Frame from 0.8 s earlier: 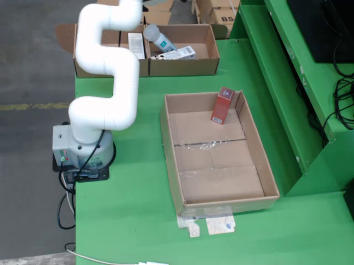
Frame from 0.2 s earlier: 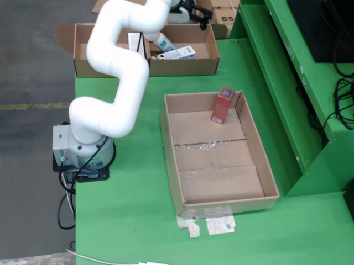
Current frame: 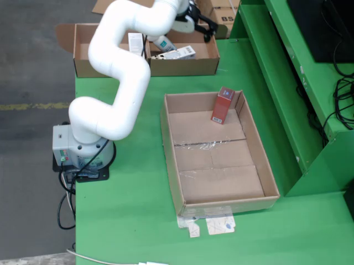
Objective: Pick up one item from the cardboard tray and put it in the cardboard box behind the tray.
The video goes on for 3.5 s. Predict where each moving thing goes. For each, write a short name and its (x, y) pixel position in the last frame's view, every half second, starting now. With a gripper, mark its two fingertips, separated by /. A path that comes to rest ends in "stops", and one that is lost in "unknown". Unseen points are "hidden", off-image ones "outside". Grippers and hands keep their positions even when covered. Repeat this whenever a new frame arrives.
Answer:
black two-finger gripper: (162, 26)/(207, 40) (165, 58)/(210, 70) (166, 73)/(213, 87) (169, 83)/(220, 95) (166, 99)/(218, 109) (150, 118)/(201, 131) (130, 133)/(180, 154) (114, 146)/(162, 172)

